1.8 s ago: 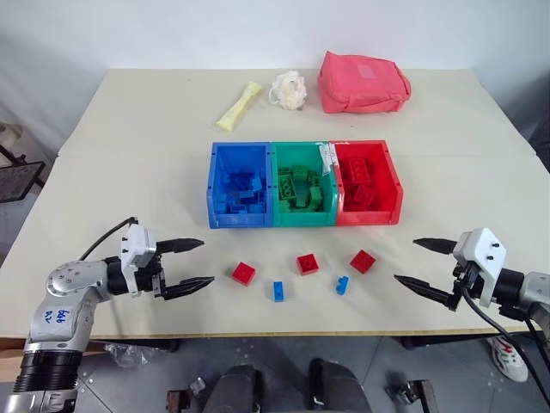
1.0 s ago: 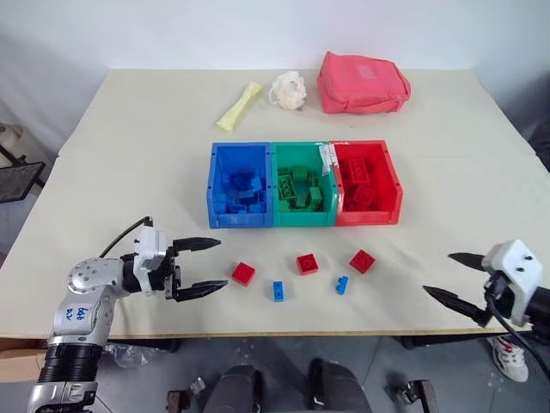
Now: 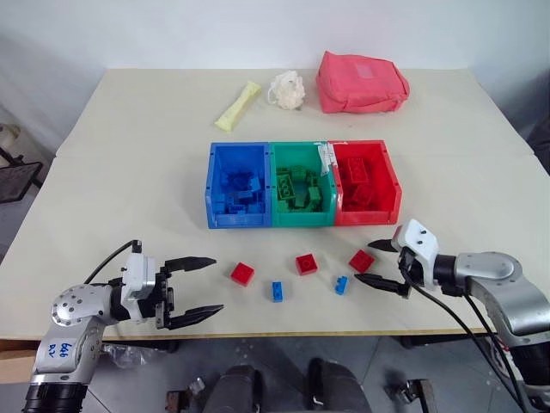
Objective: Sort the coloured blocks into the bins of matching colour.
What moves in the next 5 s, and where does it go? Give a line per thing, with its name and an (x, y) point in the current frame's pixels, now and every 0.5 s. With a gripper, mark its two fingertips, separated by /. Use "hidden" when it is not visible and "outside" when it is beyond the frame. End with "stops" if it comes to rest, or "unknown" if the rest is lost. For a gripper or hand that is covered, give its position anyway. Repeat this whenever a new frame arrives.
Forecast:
red square block: (361, 261) (359, 254) (356, 234) (353, 215) (351, 203) (348, 203) (349, 203) (349, 203) (349, 203) hidden hidden
small blue block: (341, 285) (341, 285) (342, 285) (342, 285) (342, 285) (341, 285) (341, 285) (341, 283) (340, 280) (301, 250) (262, 220)
left gripper: (217, 261)/(224, 305) (219, 251)/(229, 296) (219, 240)/(229, 283) (220, 229)/(230, 271) (219, 230)/(226, 272) (217, 249)/(219, 293) (220, 262)/(225, 309) (221, 266)/(228, 314) (222, 262)/(229, 311) (212, 246)/(228, 287) (203, 229)/(226, 263)
right gripper: (367, 244)/(354, 275) (362, 246)/(352, 263) (374, 231)/(359, 255) (386, 216)/(367, 246) (403, 223)/(385, 258) (416, 250)/(404, 289) (364, 261)/(360, 301) (337, 268)/(337, 298) (329, 271)/(328, 289) (293, 230)/(290, 251) (257, 190)/(251, 213)

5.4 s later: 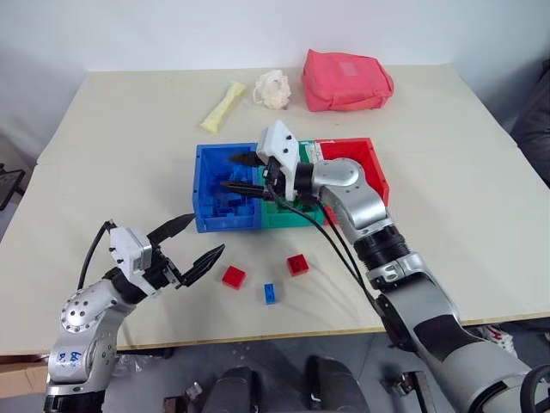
red square block: hidden hidden (339, 202) (344, 202) (345, 203) (350, 203) (350, 203) (350, 203) (352, 203) hidden (364, 205)
small blue block: (230, 196) (230, 195) (232, 195) (236, 194) (238, 194) (242, 193) (242, 193) (242, 193) (246, 192) (252, 190) hidden
red square block: (234, 277) (234, 277) (235, 276) (239, 275) (240, 275) (242, 274) (244, 277) (254, 270) (303, 221) (357, 185) (365, 175)
red square block: (297, 265) (297, 265) (299, 265) (302, 264) (303, 265) (307, 264) (307, 264) (307, 264) (310, 264) (315, 264) (318, 264)
small blue block: (270, 293) (270, 293) (271, 293) (274, 293) (274, 293) (278, 292) (278, 292) (278, 292) (280, 291) (285, 291) (288, 290)
left gripper: (195, 215)/(225, 244) (203, 226)/(224, 263) (212, 249)/(220, 293) (210, 261)/(213, 305) (211, 262)/(217, 306) (238, 256)/(245, 296) (246, 262)/(251, 293) (259, 259)/(263, 282) (305, 210)/(314, 232) (359, 172)/(374, 195) (371, 150)/(394, 175)
right gripper: (229, 157)/(220, 183) (267, 177)/(257, 219) (340, 231)/(337, 273) (378, 248)/(374, 291) (380, 244)/(376, 286) (377, 244)/(372, 286) (377, 244)/(371, 286) (382, 238)/(374, 280) (405, 216)/(385, 255) (425, 211)/(394, 245) (450, 189)/(409, 219)

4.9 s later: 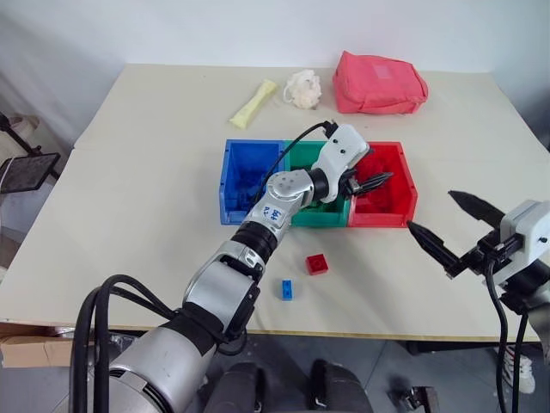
red square block: (363, 205) (359, 204) (351, 203) (352, 203) (351, 203) (353, 203) (355, 203) (357, 204) (358, 204) (358, 204) (363, 206)
red square block: (364, 171) (360, 185) (351, 187) (352, 187) (351, 187) (353, 187) (356, 187) (358, 188) (358, 188) (358, 188) hidden
red square block: (317, 264) (314, 264) (308, 263) (309, 263) (308, 263) (309, 263) (312, 264) (315, 265) (330, 251) (355, 214) (384, 178)
left gripper: (374, 151)/(394, 174) (342, 161)/(363, 194) (280, 202)/(289, 241) (231, 241)/(239, 281) (226, 255)/(234, 296) (272, 247)/(282, 288) (306, 248)/(314, 283) (311, 255)/(315, 278) (326, 243)/(332, 262) (351, 206)/(360, 227) (384, 165)/(397, 186)
right gripper: (449, 192)/(407, 222) (439, 191)/(403, 222) (408, 203)/(384, 238) (392, 209)/(377, 247) (389, 219)/(377, 259) (389, 223)/(378, 263) (391, 233)/(379, 275) (394, 240)/(380, 281) (406, 234)/(387, 275) (431, 216)/(404, 253) (460, 195)/(418, 225)

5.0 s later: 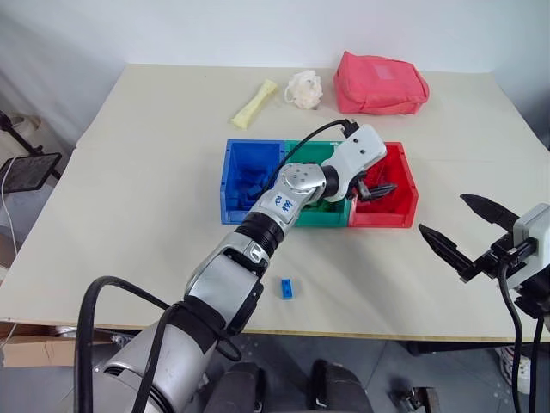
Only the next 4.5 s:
red square block: (384, 178) (380, 187) (375, 188) stops
small blue block: (286, 288) (284, 289) (281, 289) (279, 289) (279, 289) (279, 289) (276, 247) (256, 207) (243, 192) (235, 183)
left gripper: (384, 165)/(397, 186) (328, 196)/(341, 229) (265, 241)/(271, 281) (226, 271)/(228, 314) (241, 268)/(244, 311) (285, 272)/(289, 306) (279, 237)/(283, 256) (239, 207)/(252, 233) (206, 205)/(223, 236) (186, 203)/(205, 238)
right gripper: (460, 195)/(418, 225) (437, 208)/(410, 244) (408, 225)/(400, 268) (390, 233)/(394, 280) (388, 234)/(391, 281) (394, 236)/(393, 282) (394, 221)/(388, 268) (401, 208)/(391, 252) (408, 205)/(397, 247) (412, 203)/(400, 244)

